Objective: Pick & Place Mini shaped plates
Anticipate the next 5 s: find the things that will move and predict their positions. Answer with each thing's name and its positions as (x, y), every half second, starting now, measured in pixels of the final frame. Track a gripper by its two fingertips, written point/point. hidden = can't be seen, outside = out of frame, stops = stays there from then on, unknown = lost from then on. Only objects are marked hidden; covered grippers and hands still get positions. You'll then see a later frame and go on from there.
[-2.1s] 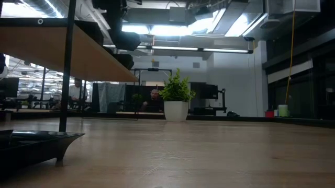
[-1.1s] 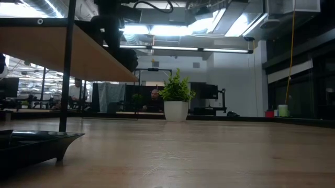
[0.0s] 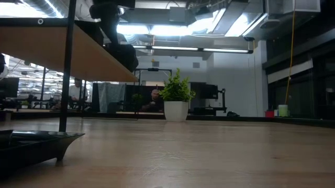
black mini plate: (123, 55) (123, 58) (124, 62) stops
robot's left gripper: (117, 46)/(117, 47) (117, 46)/(116, 46) (107, 31)/(106, 29) outside outside outside outside outside outside outside (16, 18)/outside
robot's right gripper: outside outside outside outside outside outside outside (305, 9)/(287, 19) (298, 31)/(283, 37) stops

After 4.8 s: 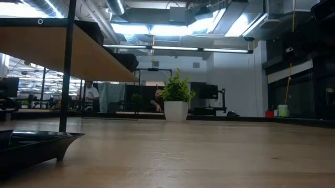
black square mini plate: (25, 149) (25, 149) (25, 149) (19, 135) (13, 121) (25, 139) (32, 126) (32, 68) hidden hidden (85, 13)

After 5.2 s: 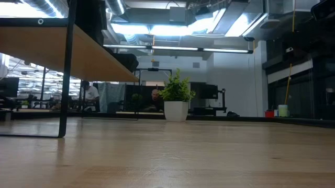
black square mini plate: (85, 13) (85, 14) (84, 16) (84, 22) (84, 32) stops
robot's left gripper: (87, 4)/(87, 4) (85, 5)/(85, 5) (84, 8)/(84, 8) (83, 10)/(83, 10) (83, 9)/(79, 7) outside outside outside outside (88, 12)/(86, 9) (94, 41)/(94, 39)

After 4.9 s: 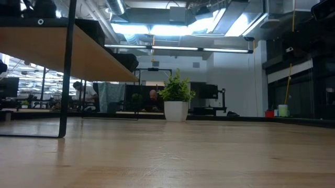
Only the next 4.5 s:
robot's left gripper: (94, 34)/(94, 32) (95, 37)/(95, 36) (96, 49)/(96, 48) stops

